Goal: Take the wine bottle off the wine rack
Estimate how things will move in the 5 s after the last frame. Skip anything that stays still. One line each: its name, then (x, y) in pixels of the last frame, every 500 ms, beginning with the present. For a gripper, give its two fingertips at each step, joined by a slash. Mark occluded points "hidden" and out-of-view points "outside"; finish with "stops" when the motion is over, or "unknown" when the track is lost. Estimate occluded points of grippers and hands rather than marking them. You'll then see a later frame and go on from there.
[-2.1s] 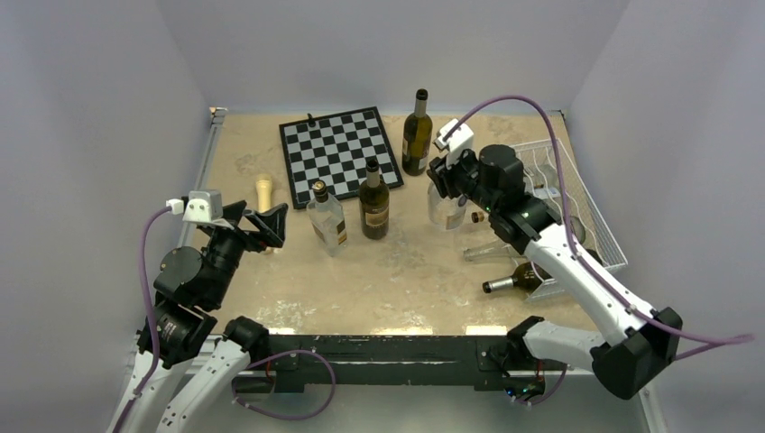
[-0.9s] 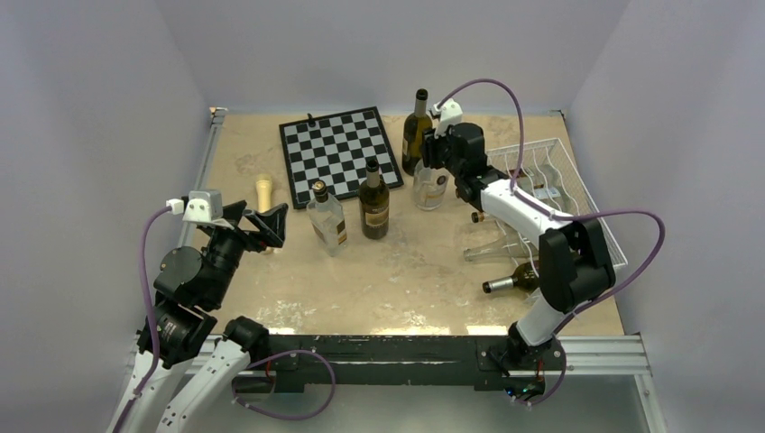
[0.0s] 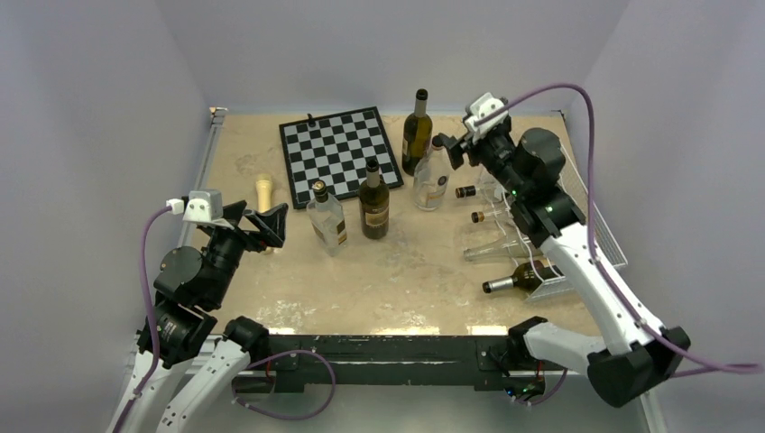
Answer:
dark green wine bottle: (545, 272) (545, 272) (545, 272) (545, 272) (545, 272) (545, 272) (545, 272) (544, 273) (537, 273) (532, 275) (530, 280)
robot's right gripper: (441, 132)/(470, 109) (465, 227)/(475, 195) (485, 271)/(487, 242) (494, 284)/(492, 256) (498, 282)/(496, 254) (502, 290)/(500, 261) (499, 292)/(496, 266) (504, 293)/(503, 276) (495, 276)/(494, 267) (480, 281)/(479, 271) (477, 292)/(475, 282)

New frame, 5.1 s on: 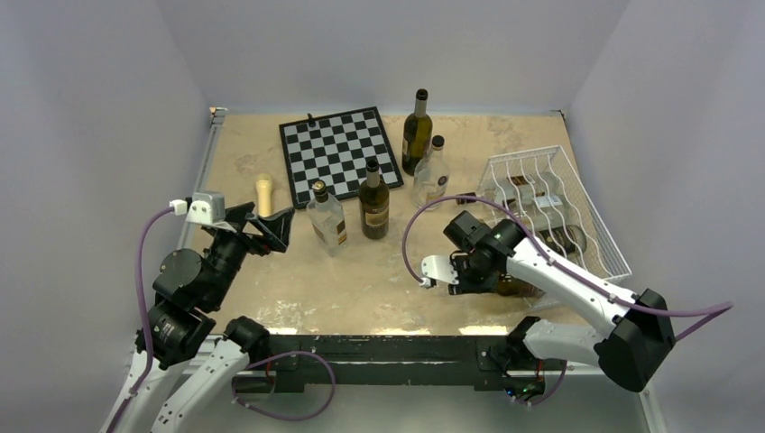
dark green wine bottle: (530, 281) (520, 284) (509, 287) (501, 291) (447, 296) (371, 283) (301, 269) (284, 266) stops
robot's left gripper: (254, 201)/(290, 205) (253, 201)/(290, 205) (253, 201)/(290, 205) (253, 201)/(290, 205) (251, 201)/(288, 204) (198, 217)/(236, 203) (170, 232)/(205, 210) (177, 228)/(213, 208) (180, 226)/(216, 207) (190, 220)/(228, 204) (201, 214)/(239, 202)
robot's right gripper: (478, 290)/(476, 279) (473, 290)/(472, 280) (466, 290)/(465, 280) (456, 293)/(455, 283) (419, 292)/(418, 281) (344, 255)/(345, 243) (278, 249)/(281, 238) (265, 240)/(269, 230) (256, 253)/(265, 228) (282, 252)/(290, 215) (386, 255)/(385, 224)

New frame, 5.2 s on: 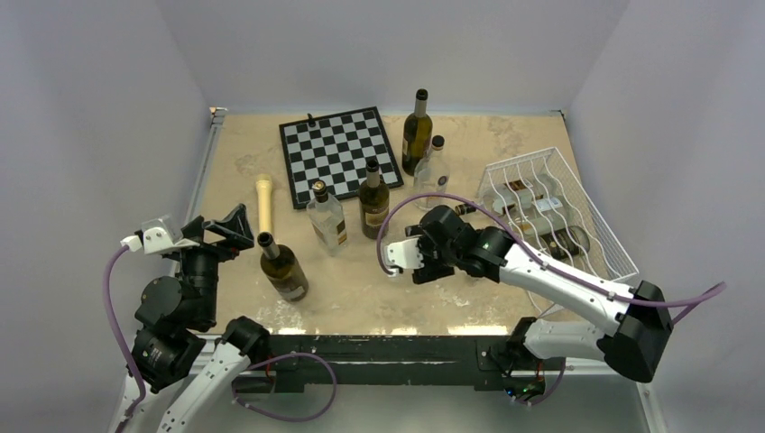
tall clear wine bottle: (535, 251) (535, 251) (535, 251) (535, 251) (535, 251) (533, 250) (526, 250) (516, 253) (505, 257) (489, 263) (468, 274)
robot's right gripper: (430, 260)/(426, 233) (475, 272)/(469, 246) (484, 278)/(478, 252) (491, 279)/(485, 254) (494, 279)/(490, 257) (492, 268)/(490, 258) (484, 262)/(483, 251) (477, 268)/(475, 257) (466, 271)/(463, 260) (450, 279)/(447, 268) (433, 289)/(429, 276)

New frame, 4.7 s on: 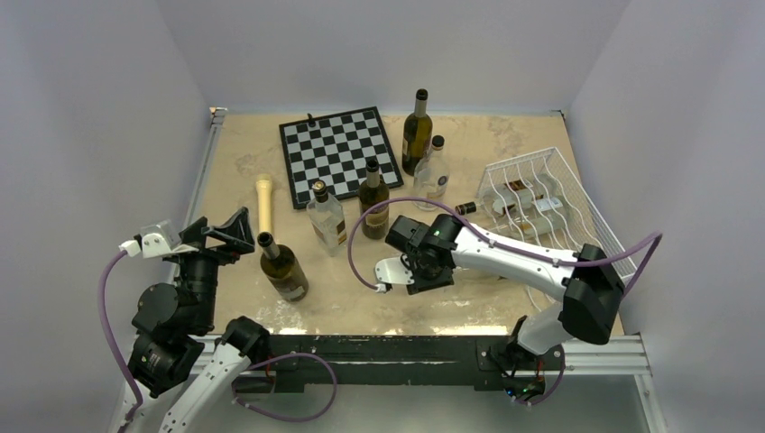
tall clear wine bottle: (483, 266) (455, 278) (386, 275) (344, 263) (336, 255) stops
robot's right gripper: (441, 281)/(438, 269) (417, 291)/(414, 278) (358, 272)/(358, 258) (325, 244)/(330, 232) (314, 234)/(319, 222) (312, 225)/(331, 185) (384, 195)/(410, 154) (452, 218)/(456, 185) (475, 242)/(472, 215) (491, 245)/(491, 221) (494, 240)/(493, 221)

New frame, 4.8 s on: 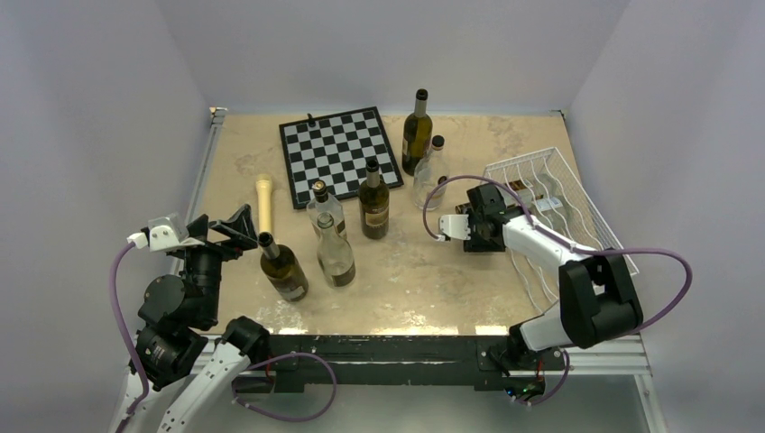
round clear bottle with pale label: (527, 216) (527, 216) (526, 217) (521, 218) (516, 220) (511, 221) (505, 223) (498, 226) (487, 231) (474, 237) (458, 244)
robot's right gripper: (495, 240)/(494, 219) (493, 235)/(492, 222) (491, 236)/(490, 224) (487, 236)/(485, 225) (481, 240)/(478, 229) (477, 241)/(474, 231) (471, 244)/(468, 234) (465, 248)/(461, 237) (457, 253)/(453, 242) (448, 260)/(443, 250) (438, 261)/(435, 250)

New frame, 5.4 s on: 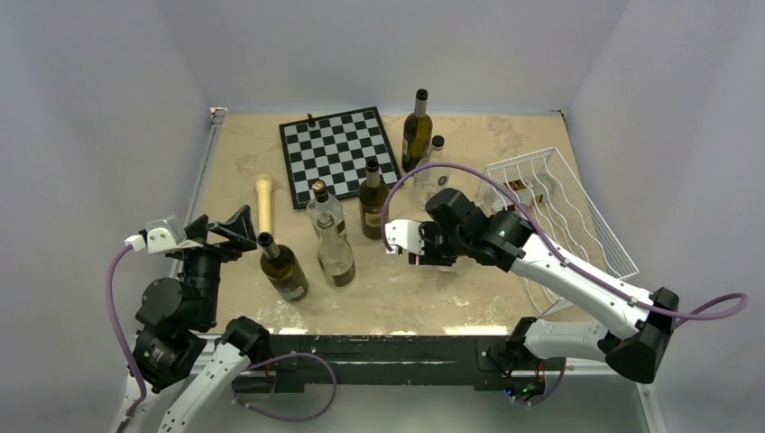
round clear bottle with pale label: (445, 250) (408, 276) (391, 295) (384, 300) stops
robot's right gripper: (425, 254)/(425, 241) (390, 264)/(392, 252) (382, 277)/(384, 266) (370, 285)/(372, 262) (367, 283)/(370, 250) (354, 255)/(364, 210) (427, 194)/(441, 162) (457, 213)/(457, 192) (467, 218)/(466, 197) (472, 217)/(470, 198) (474, 210)/(473, 199)

